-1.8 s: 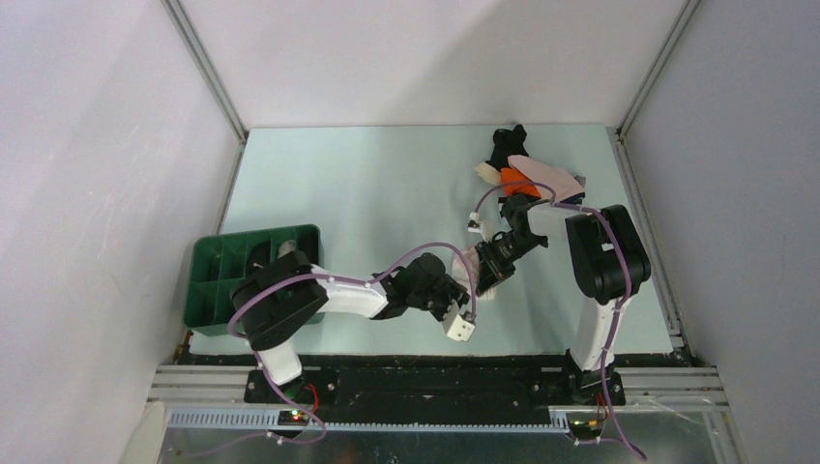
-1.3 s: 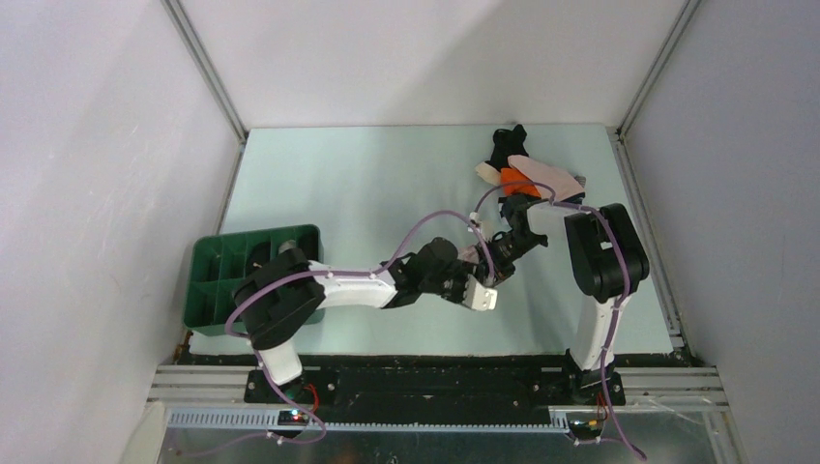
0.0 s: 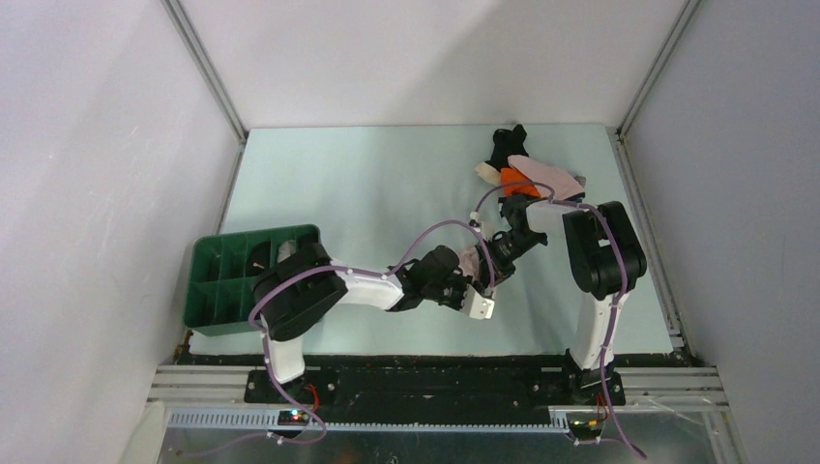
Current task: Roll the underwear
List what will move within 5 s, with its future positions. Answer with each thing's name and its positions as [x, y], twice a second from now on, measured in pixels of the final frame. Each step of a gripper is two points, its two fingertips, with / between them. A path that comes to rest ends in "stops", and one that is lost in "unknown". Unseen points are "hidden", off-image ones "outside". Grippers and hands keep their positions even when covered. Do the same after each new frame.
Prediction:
pale pink underwear: [477, 270] [477, 270] [483, 270] [493, 292] stops
robot's left gripper: [474, 288]/[472, 295] [474, 294]/[474, 294] [483, 300]/[483, 300] [488, 316]/[488, 316] [488, 312]/[488, 312] [488, 311]/[488, 311] [486, 308]/[486, 308] [443, 266]/[452, 271] [447, 276]/[454, 296] [473, 296]/[468, 317] [479, 299]/[476, 317]
robot's right gripper: [478, 293]/[479, 292] [476, 292]/[487, 292] [546, 239]/[579, 213] [516, 330]/[519, 300] [502, 336]/[499, 311] [497, 325]/[497, 304] [492, 317]/[493, 307] [492, 313]/[492, 313] stops

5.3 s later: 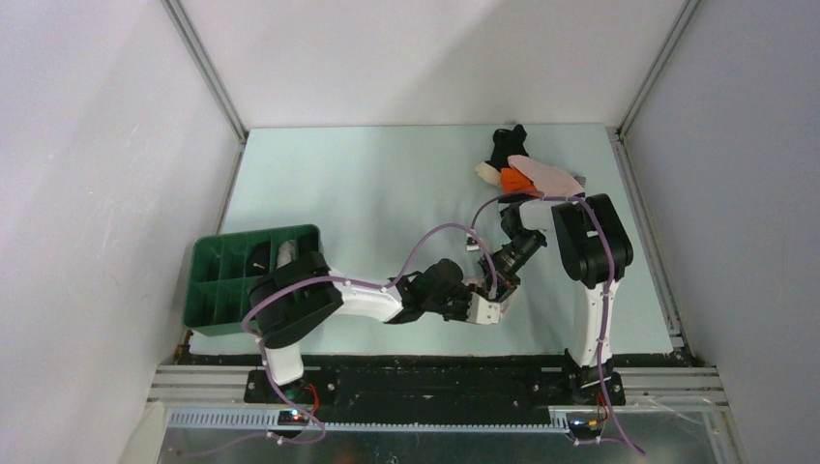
pale pink underwear: [491, 296] [496, 300] [504, 306] [501, 306] [502, 308] [502, 307] [504, 304] [509, 301] [510, 304] [511, 309] [512, 317]
robot's left gripper: [479, 301]/[478, 311] [483, 311]/[483, 311] [491, 318]/[491, 318] [499, 320]/[499, 320] [501, 319]/[501, 319] [500, 315]/[502, 314] [450, 251]/[461, 256] [469, 295]/[471, 317] [498, 287]/[495, 311] [505, 297]/[504, 306] [501, 315]/[501, 315]
robot's right gripper: [487, 310]/[487, 310] [487, 295]/[498, 291] [543, 268]/[568, 237] [516, 345]/[512, 320] [508, 328]/[506, 308] [506, 324]/[505, 316] [507, 311]/[507, 309] [510, 304]/[511, 303] [511, 304]/[511, 303] [511, 304]/[511, 303] [535, 249]/[550, 229]

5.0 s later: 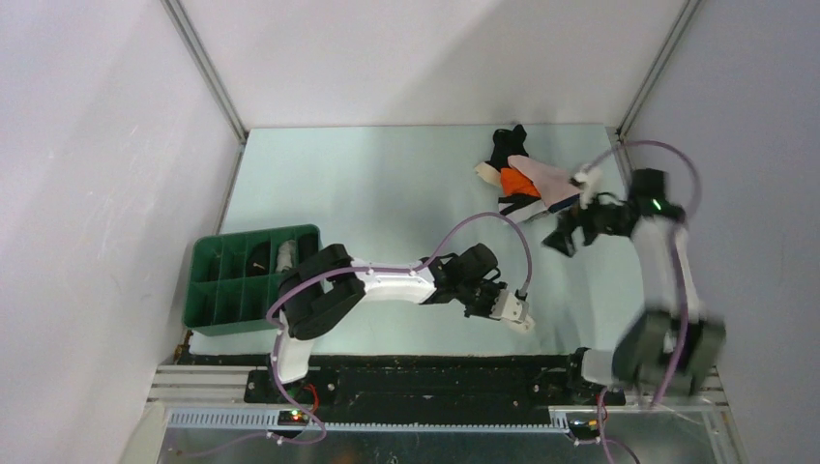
pale pink underwear: [512, 317] [510, 317] [509, 316] [508, 312] [507, 311] [508, 310] [509, 308] [510, 308] [511, 309] [511, 309] [483, 284]
robot's left gripper: [500, 316]/[500, 316] [502, 322]/[502, 322] [506, 321]/[506, 321] [506, 319]/[506, 319] [506, 319]/[506, 319] [495, 304]/[503, 313] [455, 257]/[469, 275] [491, 286]/[490, 313] [505, 294]/[501, 319] [516, 308]/[516, 308] [486, 283]/[486, 283]
robot's right gripper: [542, 242]/[561, 220] [550, 309]/[565, 285] [541, 343]/[540, 324] [520, 325]/[519, 302] [520, 330]/[518, 307] [520, 318]/[519, 313] [519, 314]/[518, 310] [519, 312]/[519, 309] [519, 312]/[520, 309] [521, 313]/[522, 310] [561, 194]/[585, 168]

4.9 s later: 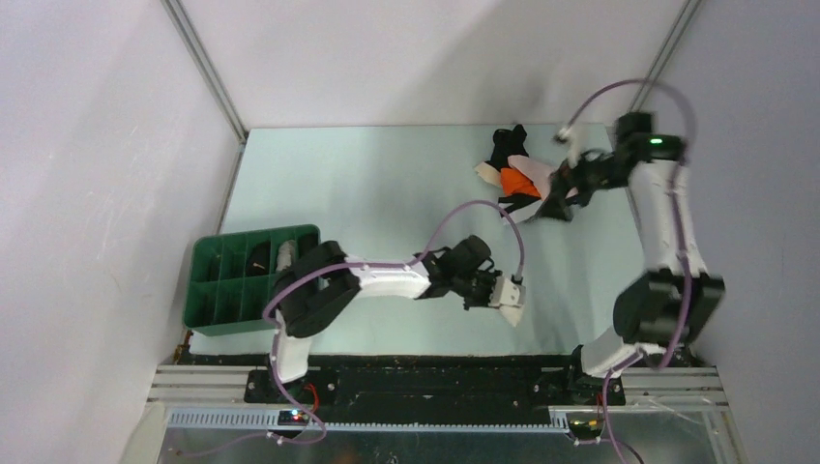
pale pink underwear: [510, 308] [417, 233] [316, 261] [286, 299] [292, 285] [299, 280] [308, 298] [315, 296] [319, 287] stops
robot's left gripper: [499, 304]/[499, 304] [393, 230]/[393, 230] [280, 273]/[280, 273] [288, 308]/[288, 308] [291, 283]/[291, 283] [304, 284]/[304, 284] [317, 302]/[317, 302] [306, 295]/[325, 288] [301, 258]/[324, 253] [316, 158]/[355, 165] [346, 204]/[375, 220]
robot's right gripper: [536, 215]/[550, 191] [541, 230]/[563, 217] [538, 228]/[563, 218] [538, 223]/[562, 215] [538, 229]/[562, 221] [539, 231]/[564, 222] [533, 234]/[558, 224] [528, 236]/[552, 226] [532, 224]/[559, 220] [547, 170]/[576, 169] [526, 164]/[540, 160]

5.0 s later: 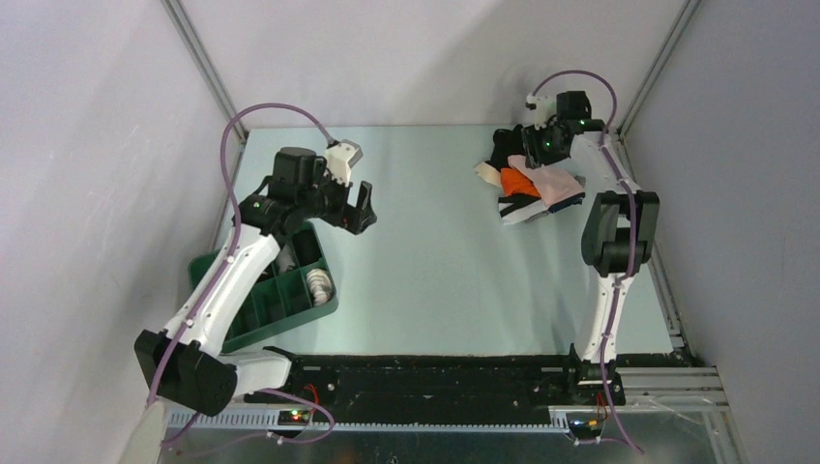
pink underwear with navy trim: [548, 182] [548, 182] [545, 180] [496, 166] [464, 256] [452, 255] [457, 258] [452, 256] [449, 266] [445, 276] [445, 276]
robot's left gripper: [347, 202]/[375, 218] [346, 210]/[374, 225] [346, 217]/[374, 230] [344, 214]/[372, 226] [347, 215]/[373, 227] [413, 236]/[420, 263] [437, 255]/[445, 275] [418, 256]/[428, 276] [412, 245]/[418, 270] [436, 253]/[438, 270] [436, 284]/[443, 300]
robot's right gripper: [528, 165]/[542, 160] [525, 168]/[532, 165] [529, 159]/[529, 159] [508, 173]/[508, 173] [464, 229]/[466, 227] [496, 198]/[508, 197] [497, 268]/[510, 261] [482, 258]/[490, 249] [459, 260]/[459, 260] [465, 268]/[465, 268] [463, 258]/[463, 258]

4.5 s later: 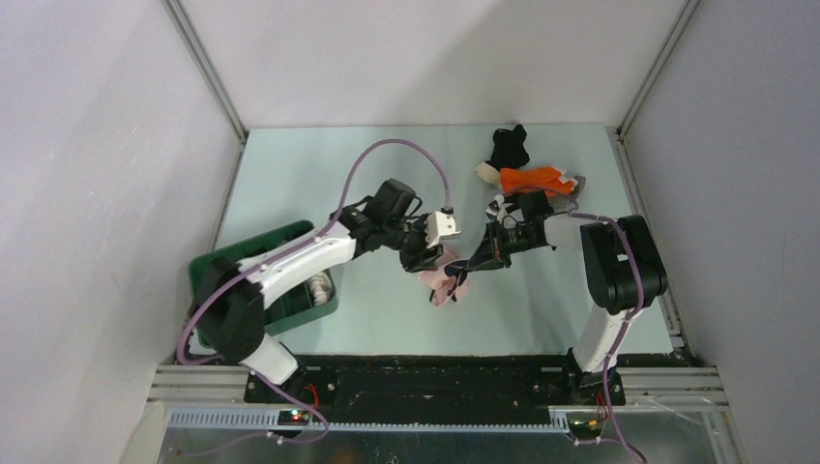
pink underwear with navy trim: [445, 276] [445, 276] [446, 276] [448, 276] [448, 276] [448, 276] [450, 270] [455, 252] [458, 303] [459, 319] [459, 281]
robot's left gripper: [435, 253]/[437, 269] [436, 284]/[442, 300] [444, 284]/[447, 288] [446, 285]/[446, 285] [448, 284]/[448, 284] [448, 284]/[448, 284] [444, 284]/[444, 284] [415, 253]/[415, 253] [390, 267]/[390, 267] [397, 285]/[397, 285] [413, 245]/[413, 245]
robot's right gripper: [464, 268]/[464, 268] [463, 258]/[463, 258] [462, 260]/[462, 260] [470, 253]/[480, 264] [467, 273]/[479, 281] [459, 271]/[468, 278] [467, 273]/[467, 273] [503, 251]/[503, 251] [528, 295]/[528, 295] [525, 327]/[525, 327] [519, 259]/[519, 259]

